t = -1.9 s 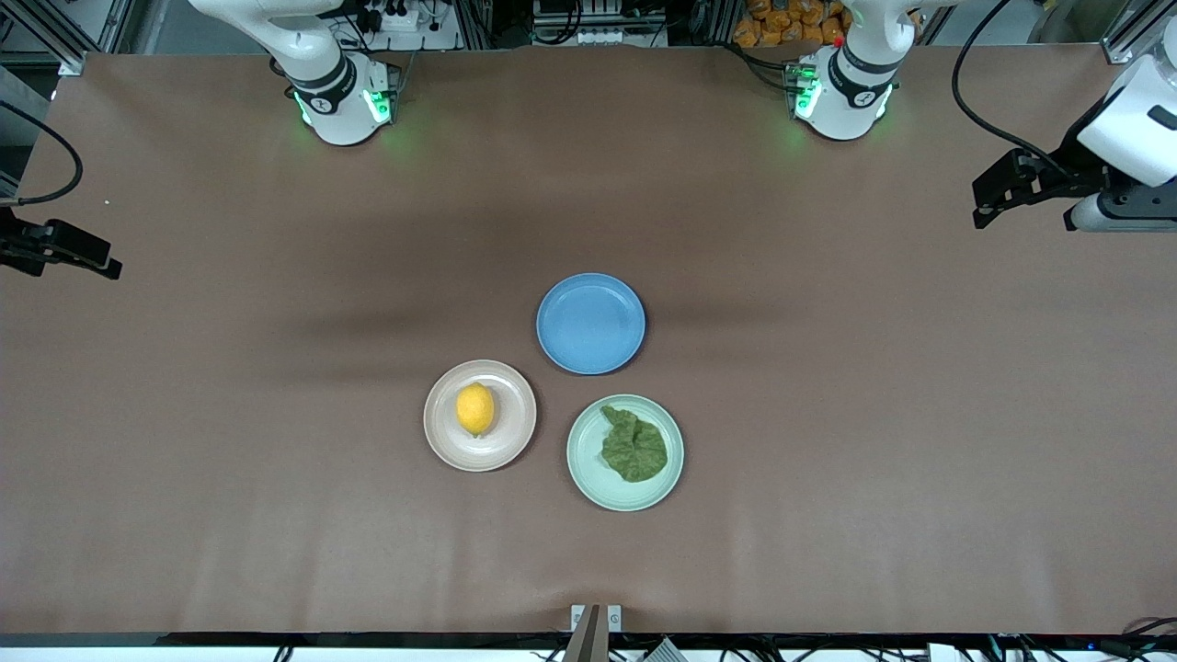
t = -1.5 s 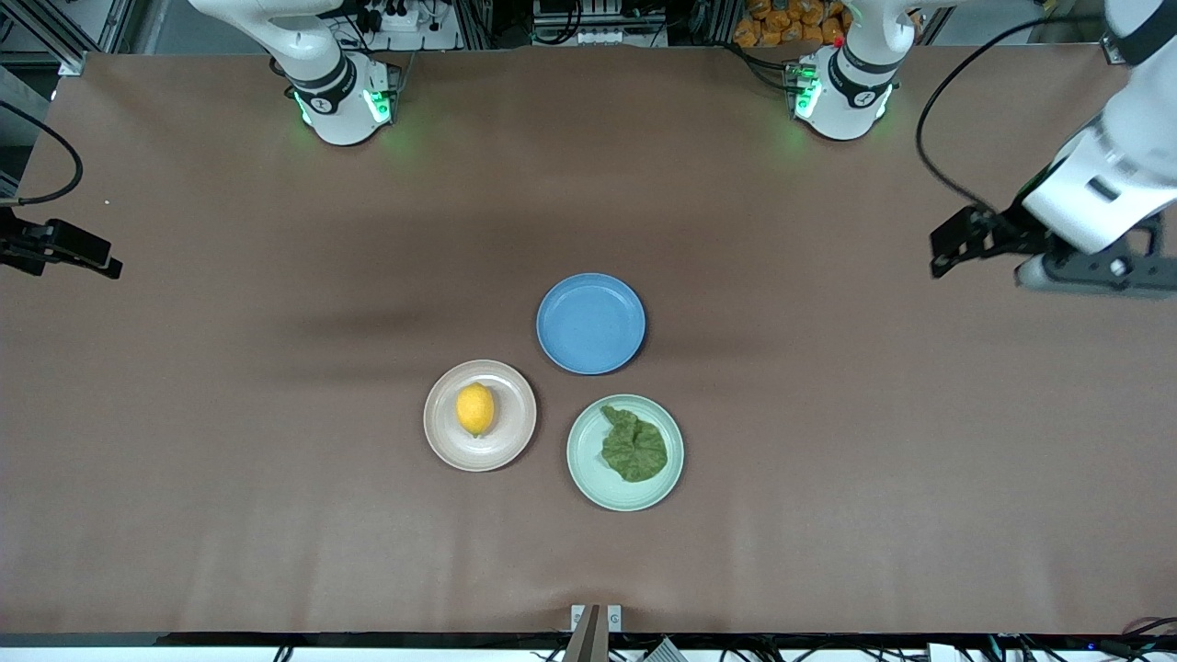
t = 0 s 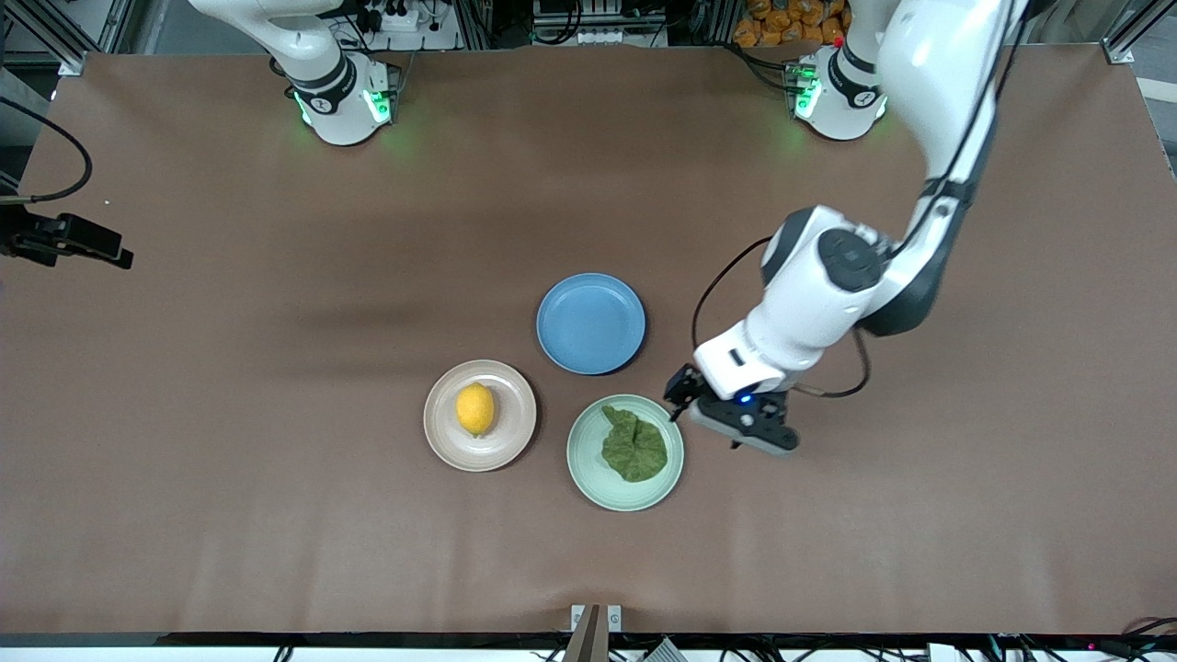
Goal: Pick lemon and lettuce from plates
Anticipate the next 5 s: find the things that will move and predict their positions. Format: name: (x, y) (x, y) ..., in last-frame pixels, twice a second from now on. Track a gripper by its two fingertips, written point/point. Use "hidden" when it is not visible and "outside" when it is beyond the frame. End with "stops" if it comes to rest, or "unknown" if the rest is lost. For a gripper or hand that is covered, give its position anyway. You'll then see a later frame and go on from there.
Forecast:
yellow lemon: (474, 408) (474, 408) (474, 408) (474, 408) (474, 408) (474, 408) (474, 408) (476, 412) (476, 414) (469, 415) (437, 414)
green lettuce leaf: (633, 445) (633, 445) (633, 445) (633, 445) (631, 451) (632, 452) (633, 454) (633, 445) (756, 431) (857, 419) (896, 416)
robot's left gripper: (675, 417)/(732, 441) (621, 427)/(668, 456) (611, 426)/(652, 457) (606, 422)/(646, 452) (613, 430)/(642, 453) (614, 434)/(639, 454) (628, 447)/(629, 448) (634, 437)/(636, 438) (751, 418)/(753, 420) (883, 415)/(884, 416) (896, 414)/(911, 420)
robot's right gripper: (60, 260)/(129, 261) (128, 280)/(191, 277) (188, 321)/(246, 317) (309, 377)/(362, 380) (377, 385)/(427, 393) (426, 392)/(475, 404) (445, 399)/(492, 411) (458, 400)/(503, 412) (462, 404)/(506, 415) (466, 409)/(495, 417) (435, 407)/(465, 415)

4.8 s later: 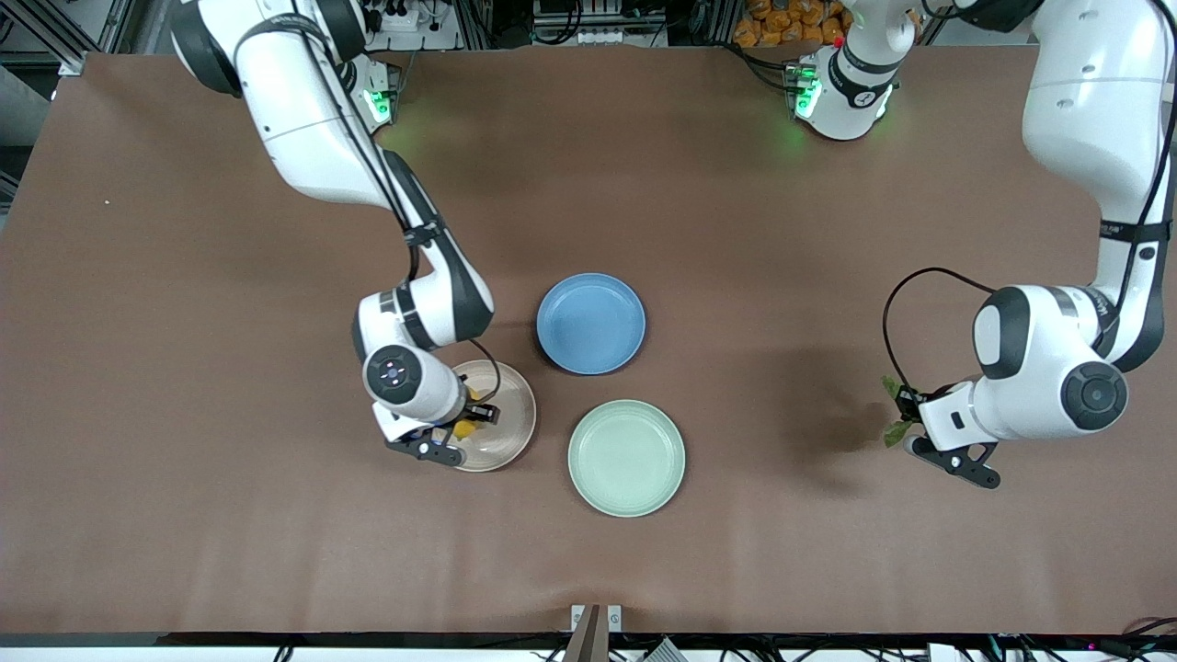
yellow lemon: (462, 414) (400, 413) (313, 400) (245, 378) (222, 356) (246, 359) (262, 365) (270, 370) (280, 368) stops
robot's left gripper: (906, 416)/(908, 417) (879, 409)/(918, 416) (930, 373)/(999, 379) (968, 311)/(1050, 316) (1020, 264)/(1102, 263) (1003, 237)/(1087, 237) (1011, 235)/(1096, 239) (1015, 236)/(1101, 240) (1013, 234)/(1099, 239) (1019, 235)/(1106, 239) (1039, 233)/(1125, 233)
robot's right gripper: (454, 408)/(484, 416) (394, 408)/(426, 414) (310, 403)/(344, 406) (234, 375)/(269, 372) (219, 354)/(253, 351) (247, 359)/(278, 356) (260, 366)/(290, 363) (253, 366)/(292, 362) (247, 366)/(294, 362) (232, 367)/(280, 362) (193, 367)/(244, 364)

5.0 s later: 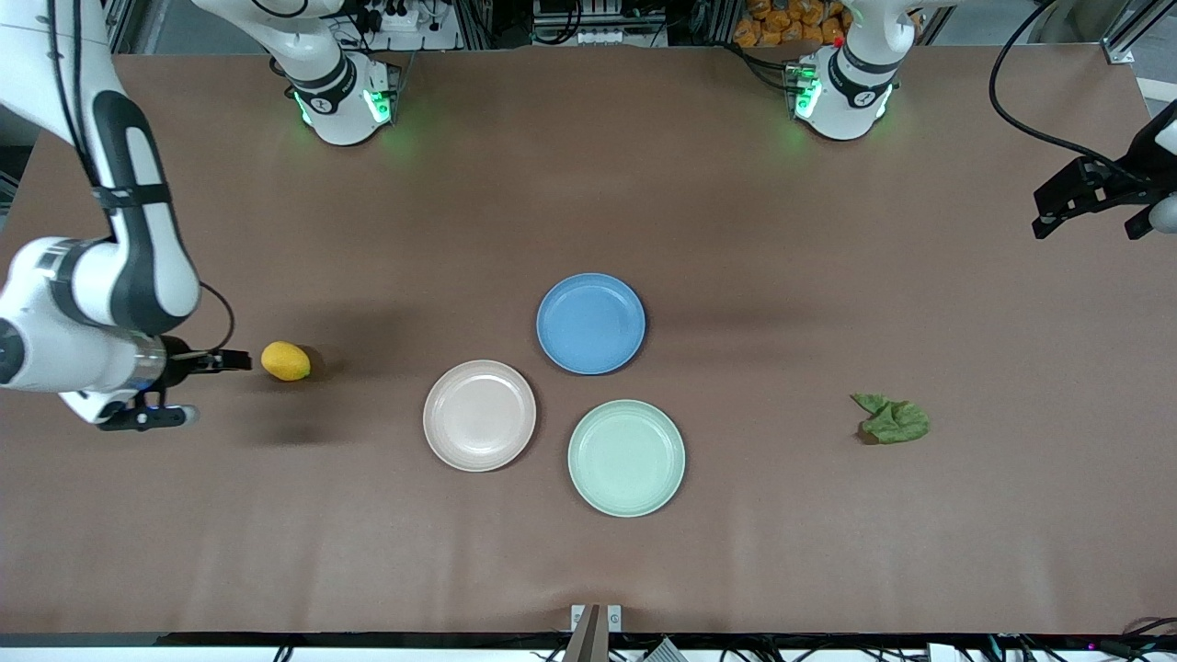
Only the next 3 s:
robot's right gripper: (197, 368)/(248, 364) (149, 363)/(203, 360) (92, 333)/(152, 330) (35, 301)/(103, 298) (2, 264)/(75, 261) stops

